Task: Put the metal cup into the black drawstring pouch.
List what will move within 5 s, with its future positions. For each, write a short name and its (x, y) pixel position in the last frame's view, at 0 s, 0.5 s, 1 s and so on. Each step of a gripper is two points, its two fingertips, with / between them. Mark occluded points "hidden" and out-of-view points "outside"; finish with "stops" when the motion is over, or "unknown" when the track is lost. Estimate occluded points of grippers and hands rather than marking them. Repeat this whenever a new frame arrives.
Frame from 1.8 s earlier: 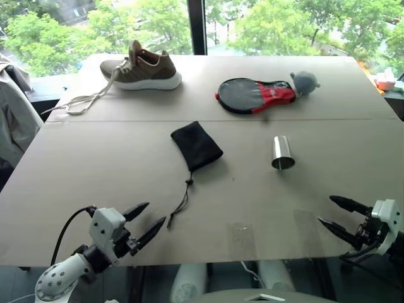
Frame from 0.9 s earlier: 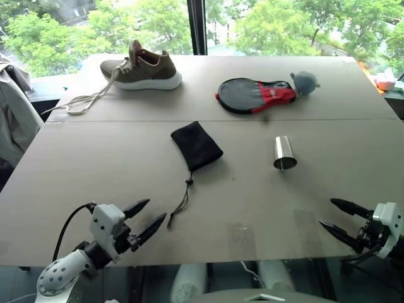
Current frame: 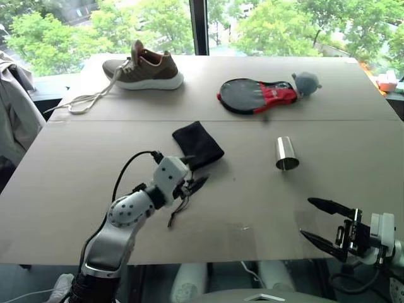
black drawstring pouch: (198, 146) (199, 145) (198, 143) (194, 140) (190, 136) (199, 133) (204, 131) (222, 123) (221, 122) (223, 124) (234, 128)
metal cup: (286, 153) (288, 154) (291, 154) (291, 154) (292, 155) (291, 154) (290, 154) (245, 137) (239, 143) hidden hidden
left gripper: (195, 157)/(210, 175) (191, 148)/(206, 163) (194, 155)/(199, 160) (190, 151)/(195, 155) (186, 147)/(190, 151) (193, 139)/(196, 142) (197, 135)/(200, 138) (216, 124)/(218, 127) (232, 130)/(235, 133) (242, 138)/(244, 141) (248, 139)/(250, 142)
right gripper: (307, 199)/(300, 230) (309, 196)/(299, 225) (309, 194)/(299, 223) (314, 180)/(299, 203) (320, 165)/(300, 183) (310, 155)/(292, 171) (301, 155)/(294, 163) (260, 137)/(255, 143) (251, 139)/(247, 145) (248, 140)/(244, 144) (248, 137)/(243, 144)

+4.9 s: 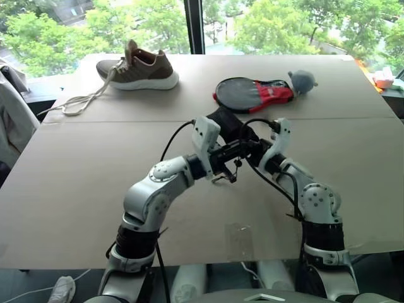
black drawstring pouch: (231, 128) (244, 131) (244, 128) (237, 122) (232, 119) (232, 119) (233, 119) (246, 112) (251, 113) (253, 117) (258, 120)
left gripper: (251, 141)/(252, 144) (238, 130)/(240, 133) (230, 120)/(233, 123) (226, 110)/(229, 114) (224, 106)/(227, 110) (223, 105)/(226, 109) (216, 99)/(220, 102) (208, 93)/(219, 94) (233, 72)/(250, 79) (256, 65)/(269, 73) (262, 78)/(267, 81)
right gripper: (247, 139)/(243, 143) (254, 131)/(241, 145) (248, 132)/(231, 148) (232, 139)/(216, 152) (219, 138)/(210, 145) (222, 139)/(219, 142) (249, 130)/(246, 133) (281, 73)/(277, 77) (279, 32)/(274, 37) (267, 23)/(263, 29) (271, 17)/(266, 22)

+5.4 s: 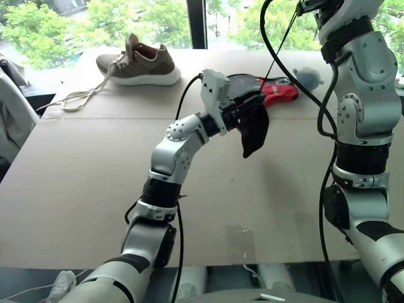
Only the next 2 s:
black drawstring pouch: (253, 128) (281, 99) (299, 81) (229, 145) (228, 140)
left gripper: (261, 92)/(265, 96) (247, 92)/(256, 97) (222, 96)/(235, 101) (174, 138)/(187, 144) (163, 177)/(175, 185)
right gripper: (303, 1)/(299, 6) outside outside (324, 108)/(310, 116) (332, 181)/(320, 193)

